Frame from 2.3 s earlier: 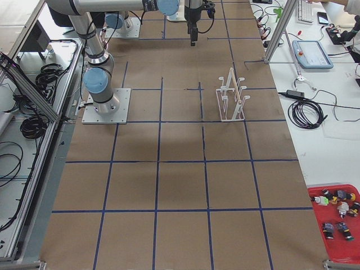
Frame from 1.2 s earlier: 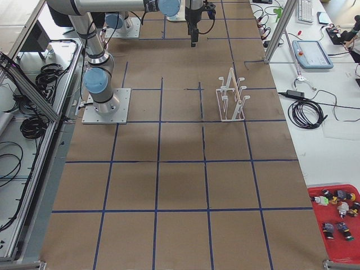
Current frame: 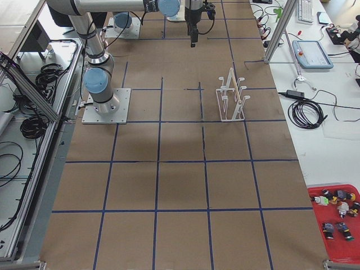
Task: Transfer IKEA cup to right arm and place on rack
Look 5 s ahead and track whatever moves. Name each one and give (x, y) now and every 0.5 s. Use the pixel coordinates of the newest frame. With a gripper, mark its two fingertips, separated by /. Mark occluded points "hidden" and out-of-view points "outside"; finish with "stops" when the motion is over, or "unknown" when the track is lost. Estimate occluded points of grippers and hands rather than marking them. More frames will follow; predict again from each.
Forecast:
robot's left gripper: outside outside outside/(191, 3) (190, 8)/(190, 13) (188, 12)/(188, 17) (188, 13)/(188, 17) (189, 14)/(189, 15) (192, 7)/(192, 7) outside outside outside

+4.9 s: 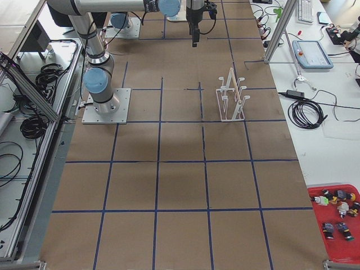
robot's left gripper: outside (222, 1)/(222, 1) (215, 18)/(215, 18) (207, 24)/(207, 24) stops
robot's right gripper: (192, 36)/(194, 47) (192, 36)/(195, 47) (195, 35)/(198, 47) (207, 28)/(210, 41) (219, 17)/(217, 34) (229, 13)/(222, 31) (225, 20)/(215, 34) (222, 22)/(213, 34) (222, 28)/(212, 39) (219, 31)/(209, 41) (220, 26)/(210, 38)

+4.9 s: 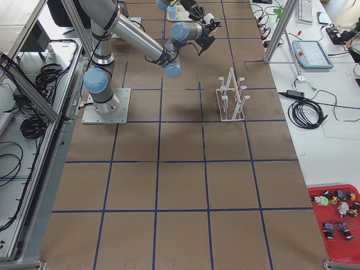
white cup: (211, 22) (212, 22) (212, 22) (212, 22) (212, 22) (212, 22) (212, 22) (214, 23) (225, 28) (236, 33) (243, 43)
robot's left gripper: (206, 25)/(206, 25) (206, 25)/(206, 25) (206, 25)/(206, 25) (206, 25)/(206, 25) (206, 25)/(206, 25) (206, 24)/(206, 25) (208, 23)/(204, 25) (208, 17)/(201, 22) (203, 7)/(198, 11) (196, 0)/(194, 4) outside
robot's right gripper: (220, 27)/(210, 38) (216, 25)/(207, 37) (216, 23)/(207, 35) (218, 21)/(209, 34) (218, 21)/(209, 34) (217, 22)/(210, 31) (217, 21)/(211, 30) (218, 21)/(212, 30) (231, 21)/(225, 32) (240, 29)/(237, 41) (248, 36)/(249, 48)

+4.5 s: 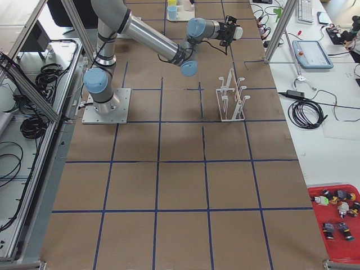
white cup: (236, 32) (242, 42) (249, 53) (251, 61) (251, 69) (248, 73) (245, 76) (243, 80) (241, 84) stops
robot's left gripper: (196, 1)/(194, 4) outside outside outside outside outside outside outside/(177, 0) outside/(173, 3) (173, 6)/(173, 12) (172, 12)/(172, 18)
robot's right gripper: (239, 28)/(236, 40) (247, 36)/(248, 47) (252, 45)/(254, 55) (254, 57)/(256, 66) (254, 63)/(256, 72) (252, 66)/(253, 75) (249, 68)/(251, 77) (247, 67)/(249, 79) (248, 64)/(250, 77) (249, 56)/(252, 68) (248, 36)/(252, 49)

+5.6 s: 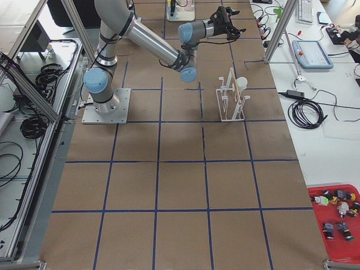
light blue cup: (172, 12) hidden hidden hidden hidden (220, 1) (219, 8) (217, 16) (216, 19) stops
robot's left gripper: (172, 13)/(172, 17) (175, 10)/(175, 10) outside outside outside outside (214, 8)/(214, 8) (213, 18)/(213, 18) (212, 21)/(212, 21) stops
robot's right gripper: (239, 14)/(245, 30) (236, 8)/(240, 26) (235, 6)/(237, 25) (237, 9)/(236, 27) (234, 16)/(230, 33) (229, 24)/(223, 39) (227, 28)/(220, 43) (226, 28)/(218, 42) (224, 27)/(216, 39) (223, 26)/(214, 38) (222, 22)/(212, 34)

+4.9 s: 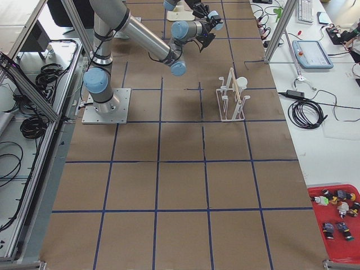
light blue cup: (215, 20) (215, 20) (215, 21) (216, 21) (216, 21) (216, 21) (216, 21) (217, 21) (223, 24) (231, 29) (240, 39)
robot's left gripper: (211, 22)/(210, 22) (211, 22)/(211, 22) (211, 22)/(210, 22) (211, 22)/(210, 22) (211, 22)/(210, 22) (211, 22)/(210, 22) (212, 20)/(210, 21) (216, 13)/(209, 17) (216, 0)/(210, 3) outside outside
robot's right gripper: (222, 23)/(213, 35) (221, 21)/(212, 33) (221, 19)/(212, 31) (223, 19)/(214, 31) (223, 19)/(214, 31) (223, 20)/(216, 29) (223, 20)/(216, 28) (223, 20)/(216, 28) (227, 20)/(221, 29) (237, 23)/(233, 35) (244, 33)/(244, 45)

